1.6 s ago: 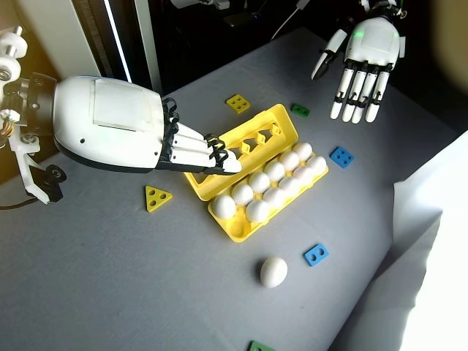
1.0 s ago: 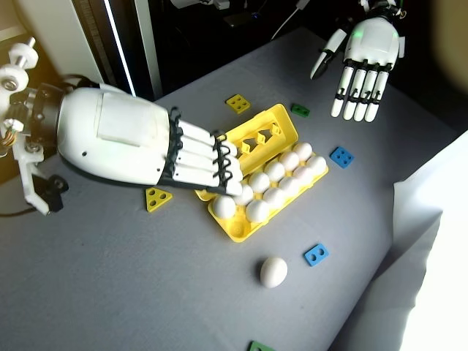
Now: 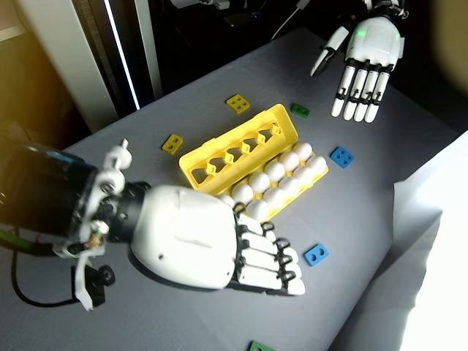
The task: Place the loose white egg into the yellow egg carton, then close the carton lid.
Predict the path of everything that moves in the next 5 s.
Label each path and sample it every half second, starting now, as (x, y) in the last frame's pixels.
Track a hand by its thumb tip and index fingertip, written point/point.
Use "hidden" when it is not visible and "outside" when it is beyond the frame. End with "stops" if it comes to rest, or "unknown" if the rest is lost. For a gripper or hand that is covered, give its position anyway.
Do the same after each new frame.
left robot hand: (206, 220)/(274, 237) (223, 243)/(286, 257) (239, 266)/(298, 276) (250, 277)/(304, 283) (252, 270)/(301, 269) (255, 273)/(301, 271) (259, 277)/(300, 273) (259, 275)/(296, 271) (259, 275)/(293, 269) (259, 274)/(290, 268) (258, 274)/(288, 268)
right robot hand: (312, 75)/(334, 116) (311, 69)/(328, 112) (310, 64)/(322, 108) (304, 59)/(312, 103) (292, 54)/(294, 98) (287, 53)/(287, 98) (286, 54)/(286, 99) (285, 53)/(285, 99) stops

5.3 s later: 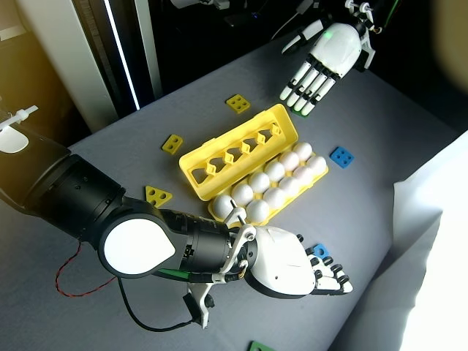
white egg: hidden hidden hidden hidden (246, 230) (243, 222) (240, 219) (240, 220) (239, 224) stops
left robot hand: (257, 274)/(287, 268) (257, 274)/(287, 268) (256, 274)/(287, 268) (248, 266)/(281, 261) (232, 246)/(268, 242) (225, 235)/(262, 229) (223, 233)/(259, 226) (222, 233)/(259, 226) (217, 226)/(266, 222) (213, 220)/(276, 210) (217, 207)/(296, 202)
right robot hand: (283, 53)/(282, 99) (283, 53)/(282, 99) (283, 53)/(282, 99) (283, 53)/(282, 99) (283, 53)/(282, 99) (283, 53)/(282, 99) (283, 53)/(282, 99) (284, 54)/(283, 99) (283, 54)/(282, 99) (281, 54)/(279, 99) (269, 56)/(267, 100)

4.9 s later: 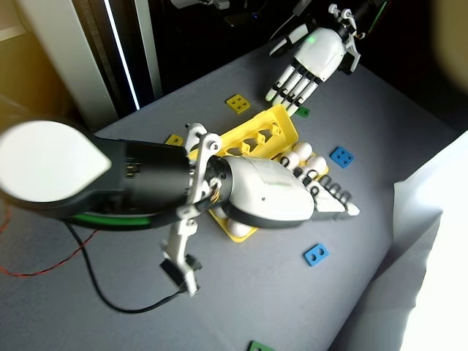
yellow egg carton lid: (239, 152) (239, 152) (240, 151) (244, 151) (262, 163) (272, 185) stops
left robot hand: (222, 214)/(297, 199) (197, 177)/(290, 212) (170, 175)/(266, 220) (150, 174)/(248, 226) (156, 172)/(251, 224) (157, 167)/(250, 221) (158, 164)/(250, 217) (159, 162)/(250, 213) (159, 158)/(250, 207) (158, 157)/(247, 204) (160, 155)/(247, 203)
right robot hand: (271, 55)/(268, 99) (265, 60)/(263, 105) (261, 61)/(258, 106) (258, 62)/(256, 108) (265, 64)/(268, 114) (274, 78)/(284, 128) (286, 79)/(302, 127) (301, 55)/(317, 100) (295, 31)/(301, 74) (287, 31)/(293, 76) (292, 35)/(299, 80)

